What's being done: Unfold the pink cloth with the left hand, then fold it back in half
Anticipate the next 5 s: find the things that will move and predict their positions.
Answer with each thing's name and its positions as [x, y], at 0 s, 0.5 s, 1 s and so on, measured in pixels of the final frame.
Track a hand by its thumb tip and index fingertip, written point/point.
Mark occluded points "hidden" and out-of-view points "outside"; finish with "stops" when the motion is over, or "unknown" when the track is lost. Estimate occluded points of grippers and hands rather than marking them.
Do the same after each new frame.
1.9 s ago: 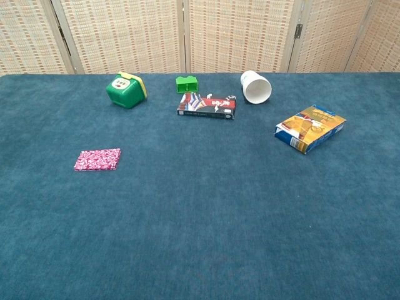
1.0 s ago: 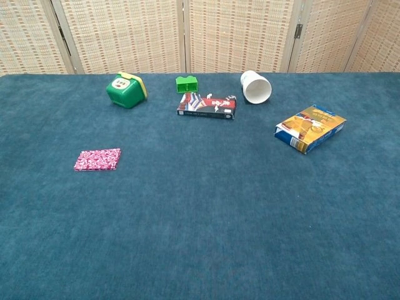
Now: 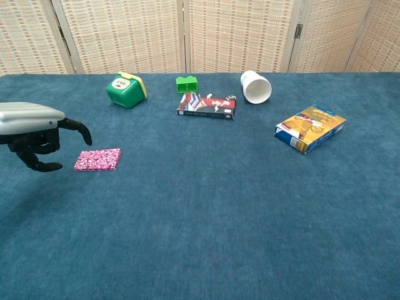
pink patterned card: [97, 159] [97, 159] [97, 160] [95, 167] [88, 184] [84, 193] stops
pink patterned card: [97, 160] [97, 160] [97, 160] [97, 161] [97, 162] [97, 162] [97, 162] [95, 163] [86, 164] stops
silver and black robot hand: [61, 166]/[90, 144] [64, 175]/[95, 150] [69, 173]/[95, 154] [68, 180]/[92, 164] [60, 196]/[85, 181] [64, 185]/[87, 172] [72, 173]/[92, 160] [66, 176]/[85, 163] [46, 176]/[65, 163] [49, 168]/[69, 154] [79, 175]/[97, 162]

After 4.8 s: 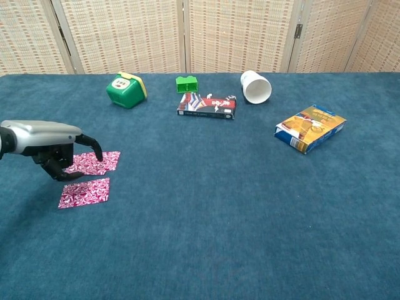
pink patterned card: [86, 164] [82, 166] [79, 167] [76, 167] [75, 168] [59, 171] [51, 172] stops
silver and black robot hand: [83, 174]/[101, 161] [71, 178]/[90, 165] [61, 173]/[80, 160] [53, 169]/[73, 156] [82, 179]/[100, 166] [63, 179]/[81, 167] [47, 178]/[66, 165] [68, 167]/[87, 151] [85, 164]/[103, 143] [87, 170]/[102, 149] [88, 172]/[102, 152]

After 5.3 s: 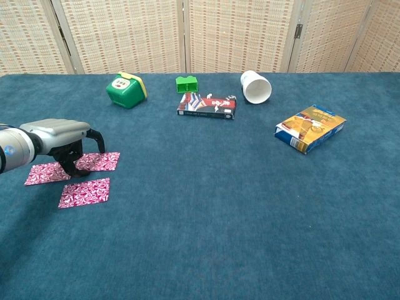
pink patterned card: [97, 162] [99, 161] [87, 157] [76, 165] [83, 182] [87, 189] stops
silver and black robot hand: [90, 172]/[103, 152] [93, 171]/[105, 153] [81, 168]/[93, 149] [68, 177]/[83, 155] [72, 196]/[88, 170] [75, 201]/[91, 175] [67, 177]/[80, 152] [47, 178]/[62, 154] [45, 184]/[60, 159] [49, 184]/[61, 162] [52, 181]/[62, 159]

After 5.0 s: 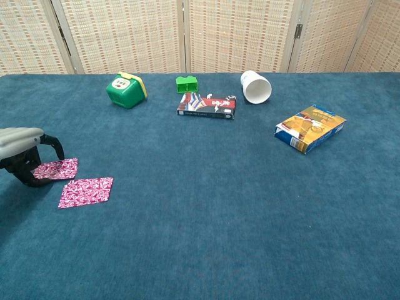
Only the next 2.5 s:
pink patterned card: [54, 169] [72, 166] [80, 179] [86, 189] stops
silver and black robot hand: [52, 181]/[62, 159] [67, 178]/[79, 156] [75, 192]/[90, 167] [76, 202]/[93, 173] [62, 154]/[76, 120] outside

